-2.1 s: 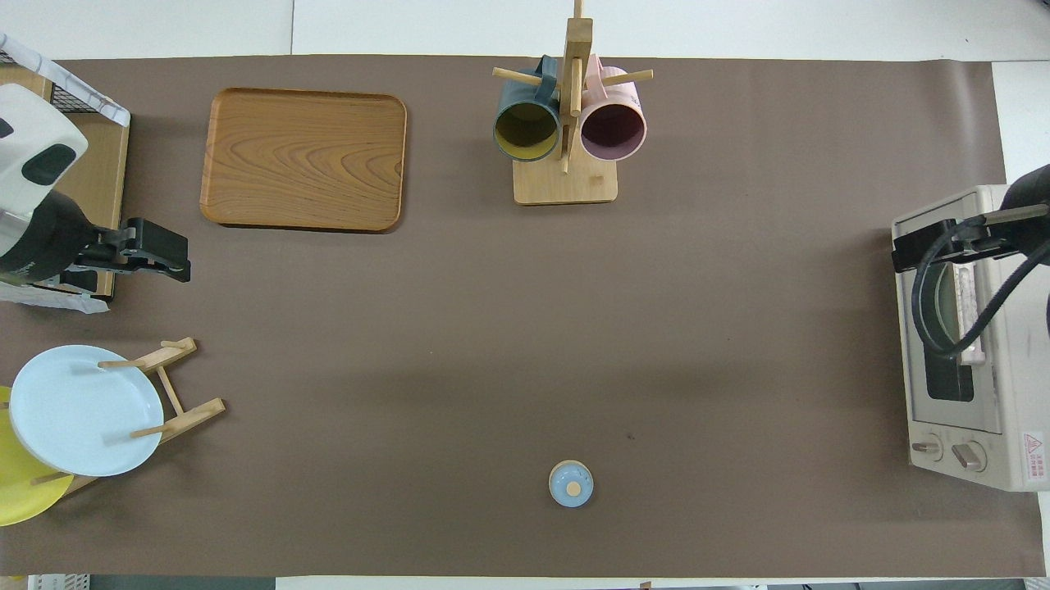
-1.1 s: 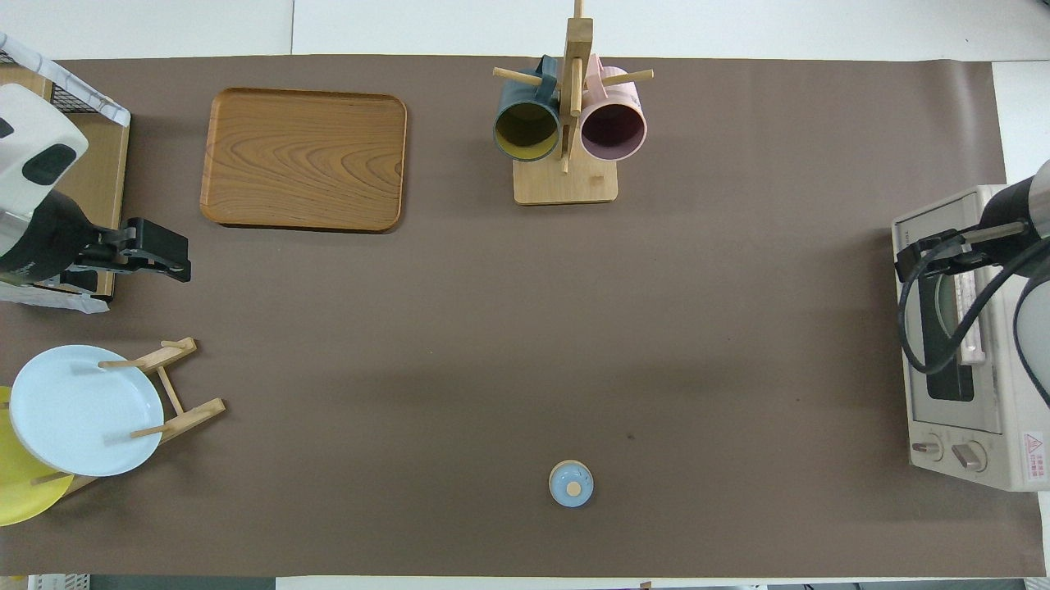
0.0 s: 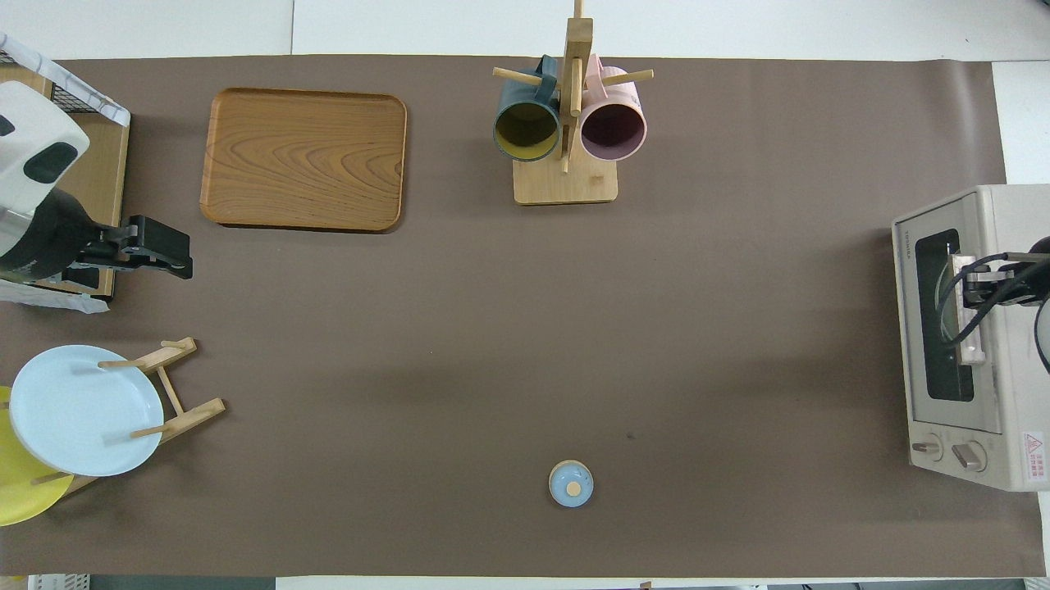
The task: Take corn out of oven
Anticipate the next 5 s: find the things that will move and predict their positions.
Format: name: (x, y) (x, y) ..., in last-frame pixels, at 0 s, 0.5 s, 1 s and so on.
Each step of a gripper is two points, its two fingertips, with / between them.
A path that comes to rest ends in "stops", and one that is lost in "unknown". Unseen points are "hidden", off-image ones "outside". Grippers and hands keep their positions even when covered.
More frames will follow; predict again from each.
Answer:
toaster oven door: (942, 308) (942, 308) (939, 309) (927, 311) (901, 314) (869, 318) (860, 320) stops
robot's left gripper: (179, 264)/(89, 275) (190, 262)/(101, 272) (194, 262)/(104, 271) stops
robot's right gripper: (975, 298)/(974, 298) (968, 298)/(967, 298) (963, 300)/(962, 300) (920, 301)/(919, 301) (855, 304)/(854, 304) (810, 302)/(810, 302) (793, 305)/(793, 305) (790, 306)/(789, 306) (759, 307)/(759, 307) (762, 294)/(758, 294) (885, 295)/(829, 295)

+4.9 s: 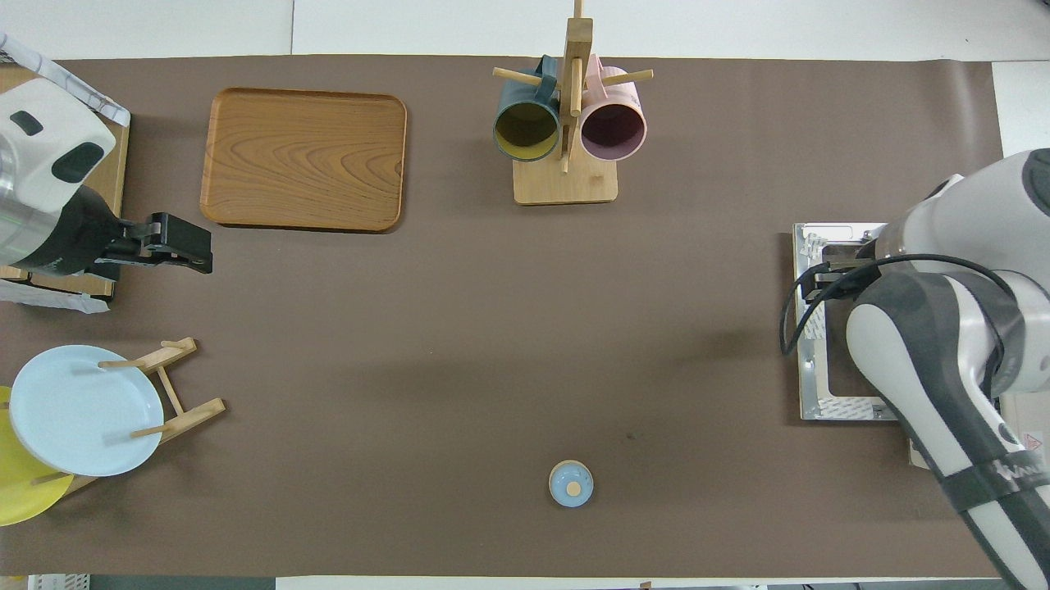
light green plate: hidden (943, 305) (936, 302) (926, 302) (926, 302) (914, 286) hidden (784, 298) (648, 329) (575, 333) (562, 333)
yellow corn cob: hidden hidden hidden hidden (925, 302) (911, 288) hidden hidden (638, 333) (588, 334) (571, 334)
robot's right gripper: (850, 295)/(810, 296) (885, 295)/(838, 299) (885, 298)/(847, 306) (880, 304)/(848, 311) (875, 307)/(868, 310) (837, 301)/(835, 302) (792, 299)/(790, 300) (715, 316)/(712, 317) (583, 329)/(580, 329) (521, 326)/(519, 325) (512, 322)/(491, 319)

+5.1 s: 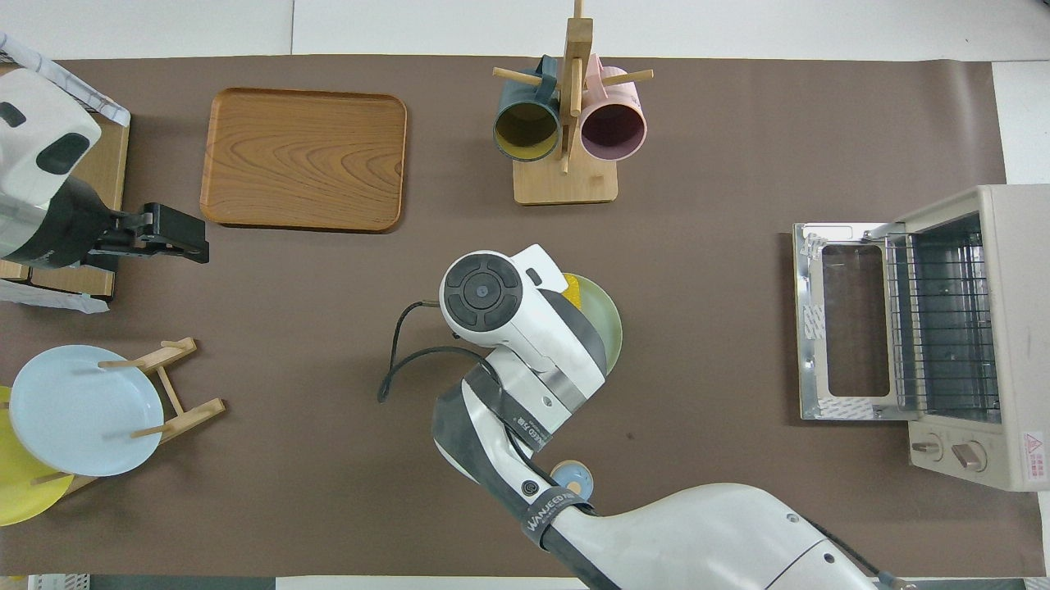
toaster oven door: (853, 321) (853, 321) (853, 321) (853, 321) (853, 321) (853, 321) (853, 321) (859, 320) (923, 311) (940, 308) (942, 308)
yellow corn cob: (569, 334) (567, 332) (566, 334) (566, 334) (567, 334) hidden hidden (533, 315) (365, 245) (293, 177) (289, 163)
robot's left gripper: (196, 248)/(109, 258) (219, 252)/(133, 259) (379, 279)/(302, 279) (544, 313)/(477, 312) (595, 329)/(535, 324) (592, 321)/(534, 314) (578, 320)/(544, 316) (514, 276)/(477, 278) (337, 211)/(299, 216) (297, 153)/(263, 159) (306, 149)/(274, 154)
robot's right gripper: (513, 321)/(488, 317) (575, 286)/(529, 281) (699, 307)/(697, 307) (762, 323)/(761, 323) (775, 322)/(774, 322) (785, 321)/(784, 321) (793, 320)/(792, 320) (837, 311)/(837, 311) (963, 306)/(962, 306) (969, 311)/(969, 311) (951, 294)/(951, 294)

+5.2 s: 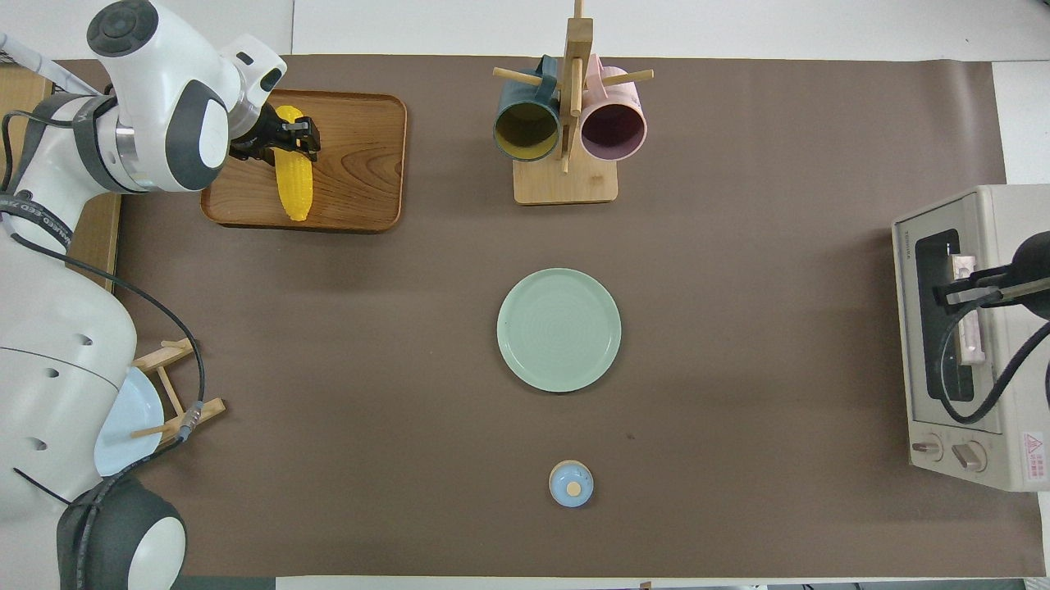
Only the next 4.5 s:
robot's left gripper: (307, 149)/(271, 153) (291, 144)/(233, 152) (222, 169)/(152, 179) (172, 240)/(88, 253) (161, 279)/(75, 291) (161, 279)/(75, 291) (158, 278)/(70, 291) stops
robot's right gripper: (945, 293)/(944, 293) (981, 280)/(933, 292) (1015, 259)/(932, 280) (1011, 256)/(926, 275) (1021, 259)/(934, 274) (1022, 258)/(934, 268) (1032, 258)/(942, 267) (1046, 251)/(955, 258) (1047, 242)/(955, 250) outside/(958, 243)

